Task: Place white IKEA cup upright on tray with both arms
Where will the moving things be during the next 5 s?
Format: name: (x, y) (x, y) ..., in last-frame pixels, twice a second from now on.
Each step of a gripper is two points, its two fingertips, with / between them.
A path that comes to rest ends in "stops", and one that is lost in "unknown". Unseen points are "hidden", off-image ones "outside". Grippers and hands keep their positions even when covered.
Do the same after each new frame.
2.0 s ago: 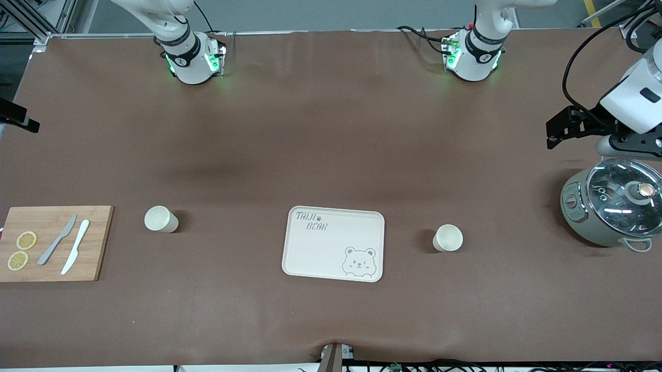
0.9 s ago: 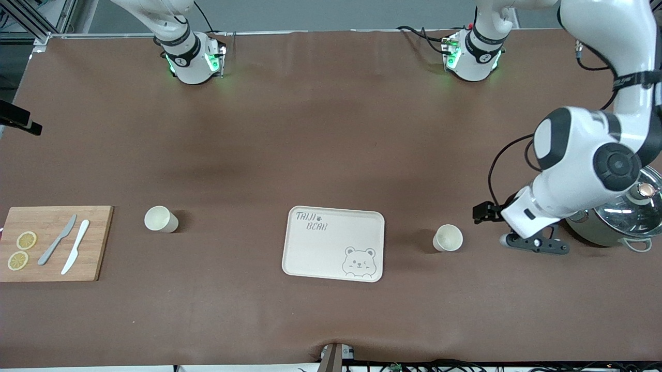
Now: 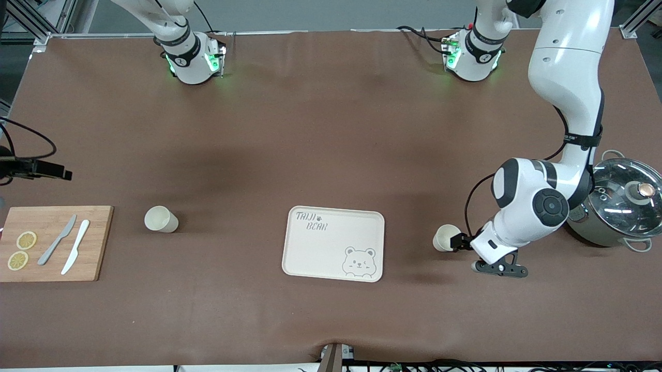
white cup: (448, 238) (448, 238) (448, 238) (448, 238) (445, 239) (435, 241) (426, 239) (403, 236) (355, 228) (317, 209) (321, 217)
robot's left gripper: (456, 250)/(485, 254) (453, 245)/(482, 249) (449, 242)/(477, 245) (445, 241)/(474, 245) (436, 240)/(454, 240) (446, 243)/(446, 243) (445, 245)/(446, 245) (416, 238)/(418, 238) (364, 228)/(365, 228) (331, 208)/(332, 207) (330, 216)/(331, 216)
robot's right gripper: (35, 175)/(70, 176) (64, 212)/(95, 213) (89, 224)/(118, 225) (108, 225)/(135, 226) (122, 220)/(149, 221) (127, 217)/(153, 217) (132, 217)/(158, 217) (133, 217)/(159, 217) (135, 217)/(160, 217) (146, 218)/(155, 218) (151, 218)/(153, 218)

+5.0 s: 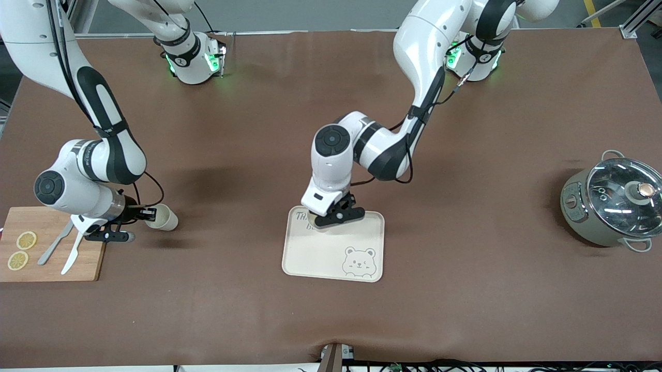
white cup: (161, 217) (162, 216) (185, 216) (239, 218) (286, 227) (305, 229) (309, 231) (312, 233) stops
white cup: (321, 217) (336, 225) (344, 224) (351, 217) (355, 215) (359, 219) (359, 223) (360, 227) (360, 230) stops
robot's left gripper: (331, 217)/(332, 216) (348, 230)/(349, 230) (355, 227)/(356, 226) (364, 221)/(365, 221) (365, 219)/(366, 219) (371, 223)/(372, 223) (372, 225)/(373, 225) (374, 230)/(375, 230) (370, 235)/(371, 235) (363, 235)/(375, 234) (358, 236)/(387, 234)
robot's right gripper: (151, 218)/(153, 218) (152, 216)/(153, 216) (171, 214)/(172, 214) (232, 210)/(233, 211) (283, 223)/(284, 223) (298, 224)/(299, 225) (303, 230)/(304, 230) (307, 230)/(308, 230) (306, 230)/(307, 230) (300, 227)/(310, 234) (283, 222)/(306, 238)

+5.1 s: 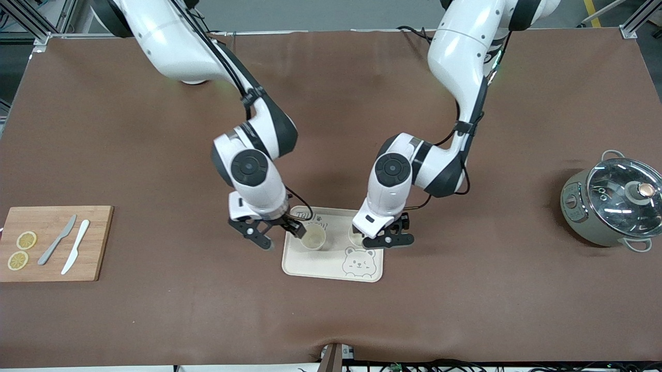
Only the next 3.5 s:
robot's left gripper: (364, 234)/(394, 232) (425, 247)/(460, 246) (493, 258)/(531, 257) (521, 234)/(562, 236) (512, 222)/(553, 228) (529, 178)/(574, 185) (544, 151)/(591, 158) (543, 155)/(589, 162)
robot's right gripper: (272, 217)/(296, 234) (219, 176)/(250, 194) (101, 131)/(140, 142) (44, 150)/(83, 156) (45, 158)/(82, 163) (19, 145)/(58, 148) (38, 133)/(76, 137) (44, 135)/(81, 139)

